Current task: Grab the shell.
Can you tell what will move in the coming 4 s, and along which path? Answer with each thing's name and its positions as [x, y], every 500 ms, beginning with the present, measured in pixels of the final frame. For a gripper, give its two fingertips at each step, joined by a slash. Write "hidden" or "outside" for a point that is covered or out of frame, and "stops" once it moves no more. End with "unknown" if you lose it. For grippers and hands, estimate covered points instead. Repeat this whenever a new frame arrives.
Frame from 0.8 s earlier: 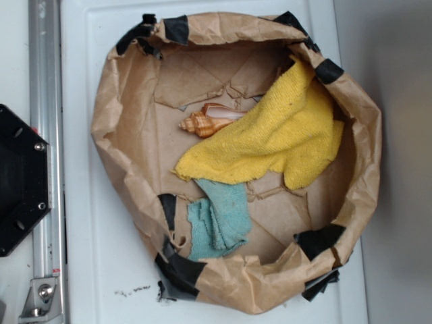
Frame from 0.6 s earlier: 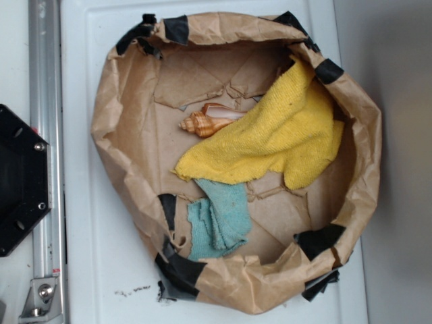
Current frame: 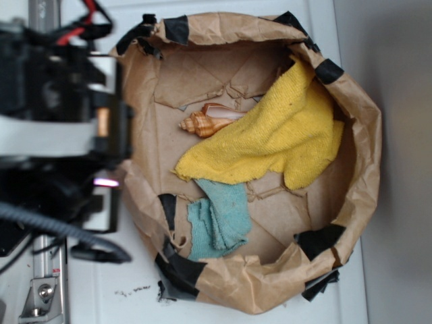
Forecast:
orange spiral seashell: [216, 122] [216, 122] hidden hidden hidden hidden hidden [244, 148] [236, 145]
yellow cloth: [275, 134] [276, 134] [279, 134] [282, 134] [285, 134] [289, 135] [279, 147] [308, 175] [314, 171]
black robot gripper: [112, 86]/[111, 184] [198, 92]/[189, 163] [203, 94]/[193, 159] [208, 97]/[198, 154] [213, 100]/[203, 150] [219, 109]/[213, 148] [215, 117]/[210, 157] [244, 135]/[238, 184] [222, 132]/[237, 175]

